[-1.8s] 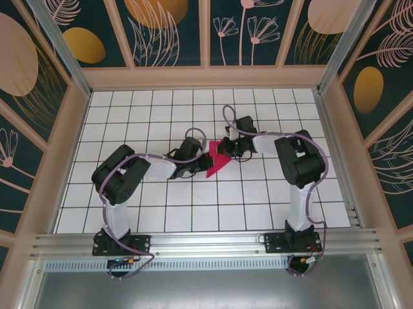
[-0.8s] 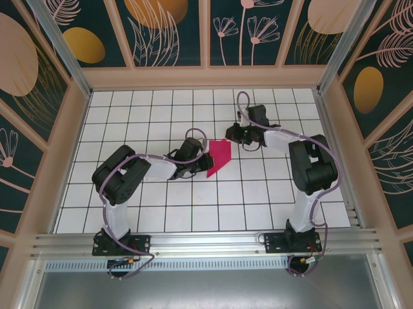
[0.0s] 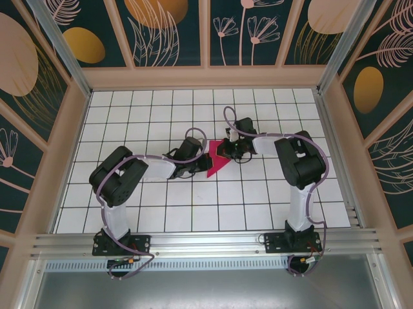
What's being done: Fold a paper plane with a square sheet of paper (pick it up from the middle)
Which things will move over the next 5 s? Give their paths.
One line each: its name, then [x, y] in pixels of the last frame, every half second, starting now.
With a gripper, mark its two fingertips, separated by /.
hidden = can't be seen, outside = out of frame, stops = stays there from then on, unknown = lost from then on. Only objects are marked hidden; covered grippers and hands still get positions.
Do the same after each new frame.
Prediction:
robot's left gripper: [211, 163]/[211, 163] [215, 159]/[216, 159] [215, 164]/[215, 164] [214, 168]/[215, 168] [214, 173]/[214, 173] [212, 177]/[212, 177] [210, 177]/[210, 177] [213, 164]/[213, 164] [212, 169]/[212, 169] [208, 162]/[208, 162] [213, 166]/[213, 166]

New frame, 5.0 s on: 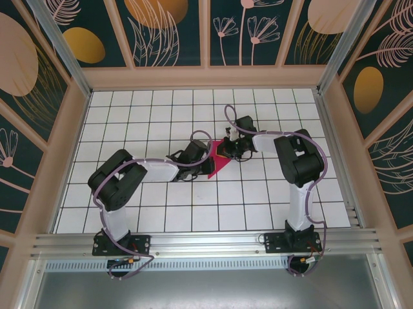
pink folded paper: [219, 155] [219, 155] [219, 155] [218, 156] [217, 156] [217, 156] [217, 154] [217, 145] [211, 134] [199, 133] [187, 132]
robot's left gripper: [213, 166]/[213, 166] [213, 167]/[213, 167] [213, 167]/[213, 167] [213, 167]/[213, 167] [205, 156]/[211, 155] [197, 157]/[204, 155] [188, 158]/[200, 153] [184, 156]/[200, 149] [204, 152]/[212, 145] [208, 145]/[211, 142] [201, 141]/[202, 140]
robot's right gripper: [217, 154]/[217, 154] [217, 154]/[217, 154] [218, 152]/[218, 152] [230, 137]/[230, 137] [226, 145]/[231, 149] [218, 150]/[222, 153] [216, 154]/[218, 155] [221, 136]/[221, 136] [218, 131]/[218, 131] [217, 133]/[217, 133] [225, 129]/[231, 135]

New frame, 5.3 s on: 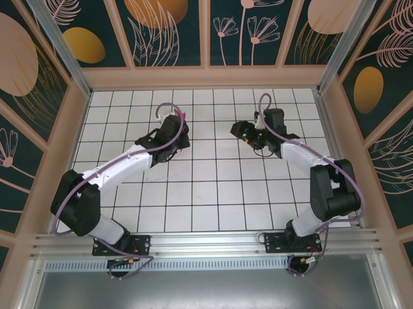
pink folded paper: [180, 131] [181, 139] [183, 144] [184, 147] [186, 150] [189, 152] [194, 155] [199, 158] stops
robot's left gripper: [181, 136]/[182, 136] [175, 146]/[177, 146] [182, 149]/[196, 148] [157, 150]/[177, 142] [148, 158]/[167, 147] [150, 157]/[169, 147] [160, 157]/[177, 147] [168, 157]/[184, 147] [178, 163]/[190, 152] [190, 168]/[201, 158] [195, 167]/[203, 159]
robot's right gripper: [231, 130]/[243, 138] [235, 132]/[248, 140] [237, 135]/[248, 143] [197, 154]/[204, 155] [188, 160]/[194, 160] [205, 171]/[211, 169] [203, 157]/[209, 158] [204, 162]/[210, 163] [208, 162]/[213, 164] stops

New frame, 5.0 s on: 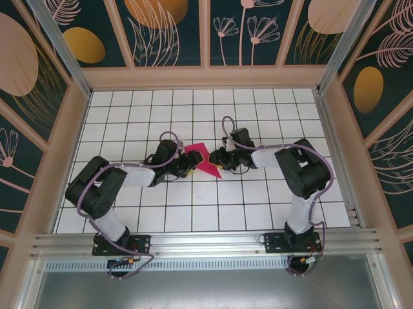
robot's left gripper: [195, 167]/[203, 160] [200, 165]/[201, 164] [200, 164]/[200, 163] [201, 162]/[201, 162] [201, 161]/[201, 160] [201, 161]/[201, 161] [191, 155]/[196, 150] [178, 152]/[184, 145] [176, 158]/[182, 151] [184, 160]/[188, 155] [192, 159]/[196, 155]
robot's right gripper: [209, 161]/[213, 164] [210, 156]/[218, 160] [213, 160]/[225, 154] [207, 172]/[216, 160] [205, 169]/[211, 160] [205, 165]/[208, 160] [203, 163]/[204, 162] [200, 165]/[200, 165] [199, 160]/[199, 160] [202, 162]/[202, 162] [202, 165]/[202, 165]

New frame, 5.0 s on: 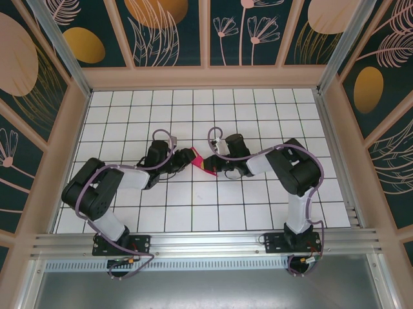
robot's left gripper: [192, 159]/[196, 155] [195, 159]/[198, 156] [198, 161]/[201, 158] [198, 160]/[201, 158] [199, 163]/[202, 160] [200, 163]/[202, 161] [200, 162]/[202, 160] [200, 162]/[203, 160] [200, 162]/[203, 160] [201, 160]/[204, 158] [203, 161]/[206, 159]
robot's right gripper: [202, 165]/[202, 165] [203, 164]/[204, 164] [204, 165]/[204, 165] [205, 164]/[205, 164] [205, 164]/[205, 164] [205, 164]/[205, 164] [204, 164]/[206, 165] [208, 166]/[210, 166] stops

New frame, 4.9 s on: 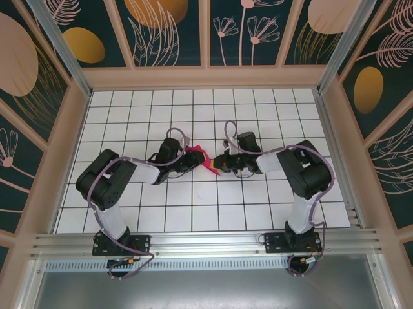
robot's right gripper: [211, 166]/[211, 166] [211, 168]/[212, 168] [212, 168]/[212, 168] [211, 168]/[213, 169] [214, 171]/[214, 171] stops

